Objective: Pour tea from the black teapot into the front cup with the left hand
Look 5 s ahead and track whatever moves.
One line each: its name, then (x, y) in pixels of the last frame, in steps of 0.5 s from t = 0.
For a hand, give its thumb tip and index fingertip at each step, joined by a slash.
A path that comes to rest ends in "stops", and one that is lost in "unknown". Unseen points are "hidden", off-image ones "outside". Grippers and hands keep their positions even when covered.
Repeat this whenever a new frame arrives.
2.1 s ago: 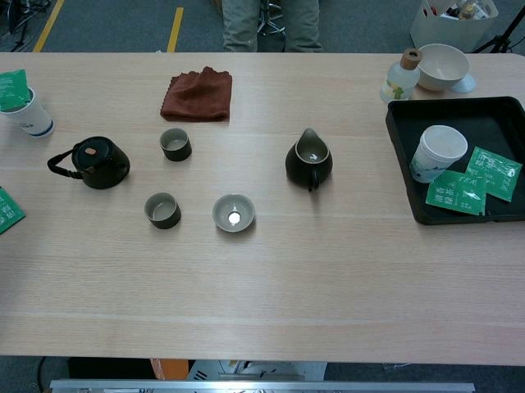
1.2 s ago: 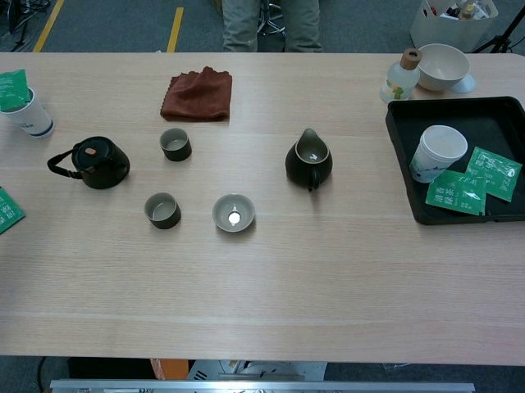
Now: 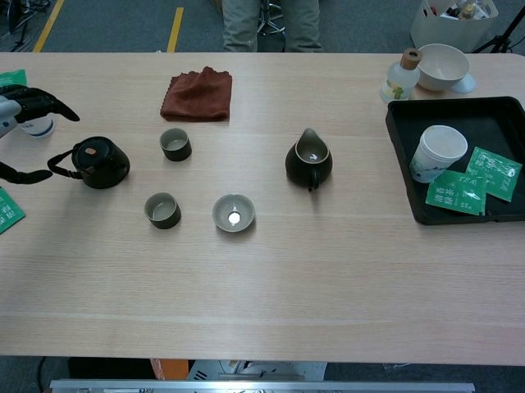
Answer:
left robot hand: (51, 173)/(79, 120) (58, 183)/(84, 133) (70, 188)/(92, 141) (81, 182)/(102, 137) (91, 166)/(110, 123) (97, 153)/(120, 103) (102, 152)/(119, 107) (125, 139)/(123, 116) (132, 136)/(119, 127) (127, 135)/(114, 129) (115, 144)/(106, 127)

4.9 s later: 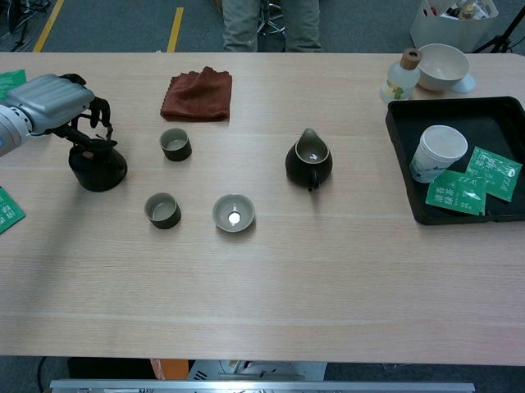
black teapot: (98, 161) (98, 161) (98, 161) (96, 166) (96, 168) (93, 171) (90, 173) (94, 160) (82, 160) (72, 146) (67, 146)
left robot hand: (116, 143)/(108, 126) (113, 146)/(99, 132) (112, 150)/(95, 138) (116, 153)/(98, 143) (119, 158)/(100, 146) (116, 160)/(95, 148) (112, 161)/(89, 150) (98, 161)/(89, 146) (94, 160)/(82, 143) (80, 146)/(71, 127) (94, 122)/(65, 120)

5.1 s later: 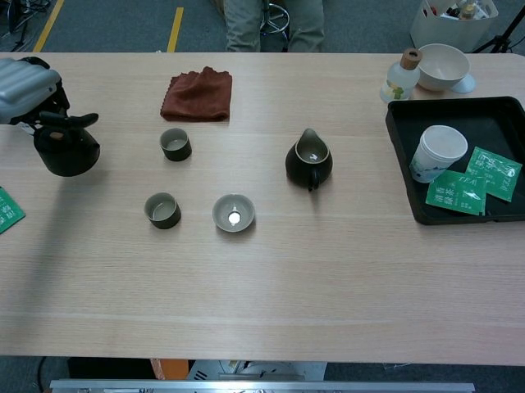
black teapot: (66, 146) (66, 142) (69, 139) (78, 142) (90, 150) (100, 167) (102, 180) (102, 181) (101, 177) (105, 175) (111, 174)
left robot hand: (97, 117)/(64, 119) (84, 105)/(62, 113) (80, 103)/(66, 110) (89, 102)/(73, 111) (106, 113)/(87, 121) (122, 133)/(103, 141) (125, 150)/(107, 155) (126, 156)/(110, 160) (130, 160)/(115, 162) (136, 163)/(122, 164) (142, 164)/(128, 165)

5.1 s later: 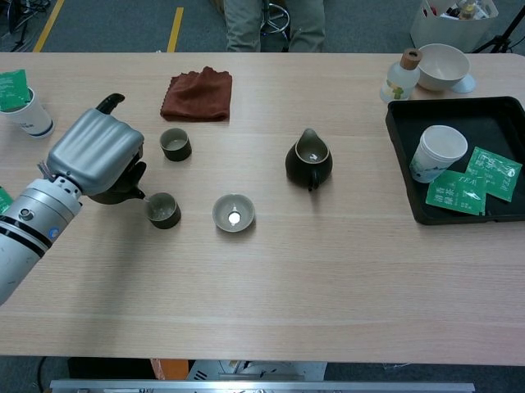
black teapot: (112, 174) (115, 174) (116, 177) (116, 179) (118, 169) (97, 165) (90, 174) (88, 176) stops
left robot hand: (144, 164)/(130, 165) (146, 164)/(132, 166) (147, 165)/(132, 167) (141, 159)/(125, 161) (130, 135)/(111, 142) (102, 129)/(85, 136) (92, 138)/(77, 146) (89, 137)/(76, 146) (70, 126)/(62, 127) (43, 119)/(43, 106) outside

